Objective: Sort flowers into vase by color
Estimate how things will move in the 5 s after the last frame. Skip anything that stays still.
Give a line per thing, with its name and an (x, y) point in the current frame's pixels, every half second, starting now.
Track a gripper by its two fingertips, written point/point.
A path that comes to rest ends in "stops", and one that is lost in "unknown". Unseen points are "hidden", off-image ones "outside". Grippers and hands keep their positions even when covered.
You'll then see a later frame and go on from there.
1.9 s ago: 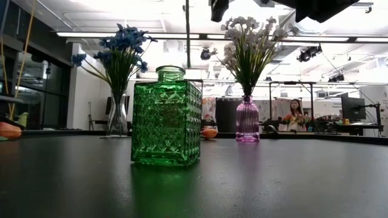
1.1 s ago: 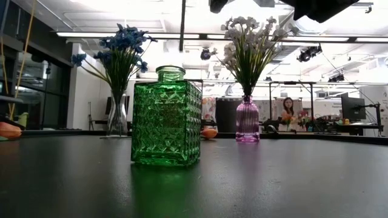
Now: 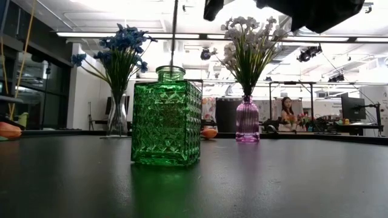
long-stemmed flower with green leaf: (174, 36) (178, 51) (165, 68) (177, 73) stops
right gripper: outside outside (179, 0)/(182, 0) (196, 4)/(209, 1) (206, 9)/(229, 2) outside (260, 51)/(263, 34) stops

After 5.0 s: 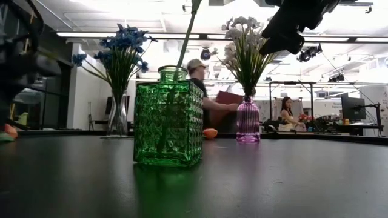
coral tulip with long stem: (7, 133) (35, 139) stops
left gripper: outside (25, 126)/(38, 122) (1, 91)/(3, 78) (129, 31)/(138, 13) (96, 39)/(103, 12) (57, 80)/(73, 64) (22, 116)/(46, 109) (5, 126)/(33, 123) (15, 128)/(39, 125) (12, 144)/(35, 143) (12, 145)/(36, 144)
right gripper: (259, 53)/(261, 35) (259, 53)/(261, 35) (259, 55)/(259, 38) (261, 56)/(259, 39) (263, 59)/(258, 40) (266, 68)/(260, 53) (269, 76)/(262, 64) stops

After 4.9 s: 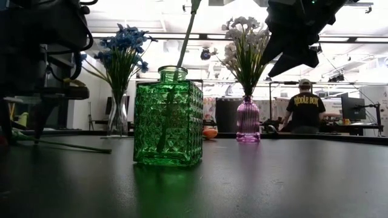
green textured glass vase: (169, 120) (169, 120) (169, 120) (169, 120) (169, 120) (169, 120) (169, 120) (169, 120) (169, 120) (169, 120) (178, 113)
long-stemmed flower with green leaf: (178, 73) (178, 73) (178, 73) (178, 73) (178, 73) (178, 73) (178, 73) (178, 73) (178, 73) (178, 73) (172, 85)
coral tulip with long stem: (35, 139) (35, 139) (35, 140) (35, 140) (34, 139) hidden (147, 21) (179, 17) (169, 34) (171, 36) (165, 12)
left gripper: (12, 145)/(36, 144) (13, 145)/(36, 145) (14, 146)/(36, 145) (14, 146)/(36, 146) (23, 144)/(35, 148) outside outside outside outside outside outside

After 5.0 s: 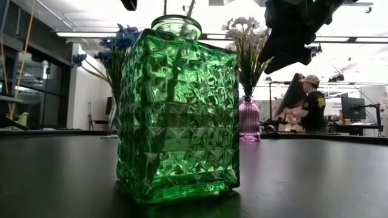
green textured glass vase: (178, 113) (178, 113) (178, 113) (176, 114) (167, 119) (163, 121) (163, 122) (163, 122) (183, 121) (196, 120) (178, 118)
long-stemmed flower with green leaf: (172, 85) (172, 85) (172, 85) (172, 84) (172, 77) (176, 72) (178, 70) (178, 70) (188, 74) (196, 76) (182, 69)
coral tulip with long stem: (165, 12) (159, 12) (157, 12) hidden hidden (138, 5) (150, 20) (157, 35) (158, 40) (154, 19) (148, 13)
right gripper: (265, 73)/(258, 61) (275, 56)/(276, 38) outside (164, 115)/(139, 72) (151, 123)/(142, 108) (246, 88)/(238, 44) outside outside outside outside (183, 79)/(175, 70)

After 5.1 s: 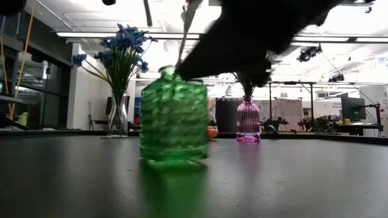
green textured glass vase: (174, 117) (165, 121) stops
long-stemmed flower with green leaf: (178, 68) (170, 68) stops
coral tulip with long stem: (147, 13) (153, 23) (156, 32) (158, 40) (159, 52) (159, 64) (155, 68) stops
left gripper: outside outside outside outside outside outside outside outside outside (111, 104)/(118, 91) (130, 98)/(132, 89)
right gripper: (183, 79)/(175, 70) (211, 5)/(209, 1) outside outside outside outside outside outside outside outside (272, 22)/(273, 19)

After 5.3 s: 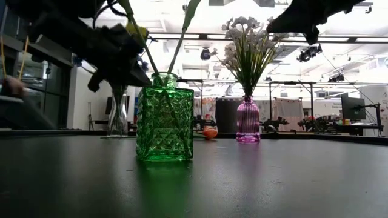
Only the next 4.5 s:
left gripper: (152, 85)/(147, 82) (161, 111)/(158, 104) (164, 118)/(160, 112) (168, 125)/(162, 120) (171, 132)/(165, 128) (173, 130)/(167, 127) (171, 126)/(165, 123) (166, 131)/(159, 128) (161, 137)/(155, 135) (163, 137)/(158, 135)
right gripper: (266, 31)/(267, 27) (261, 35)/(262, 31) (261, 35)/(262, 32) (261, 36)/(261, 32) (261, 36)/(261, 32) (261, 36)/(261, 32) (262, 38)/(262, 35) (263, 41)/(263, 37) stops

